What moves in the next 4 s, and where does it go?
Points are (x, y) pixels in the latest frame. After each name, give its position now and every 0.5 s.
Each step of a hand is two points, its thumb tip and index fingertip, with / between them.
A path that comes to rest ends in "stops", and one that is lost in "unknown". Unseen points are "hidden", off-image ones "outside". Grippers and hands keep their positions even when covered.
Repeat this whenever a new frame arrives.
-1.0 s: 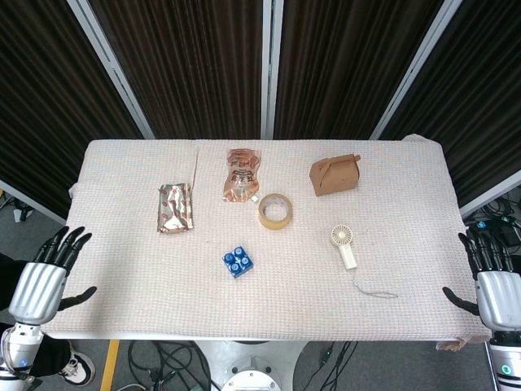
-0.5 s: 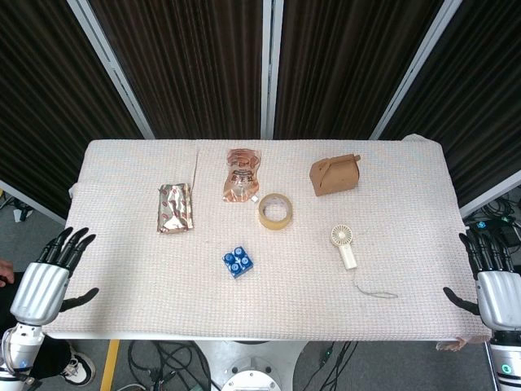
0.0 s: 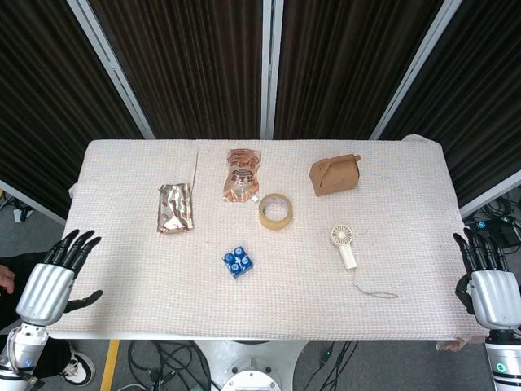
left robot hand: (102, 292)/(100, 238) (103, 295)/(101, 241) (99, 293)/(99, 240) (99, 293)/(97, 239) (99, 294)/(98, 240) (97, 293)/(95, 239) (96, 293)/(94, 239) (96, 294)/(93, 239) (93, 296)/(90, 241)
right robot hand: (467, 278)/(454, 235) (437, 270)/(423, 239) (392, 281)/(376, 253) (374, 274)/(358, 246) (365, 273)/(349, 246) (362, 273)/(346, 247) (361, 274)/(345, 248) (378, 263)/(362, 233) (433, 262)/(423, 231)

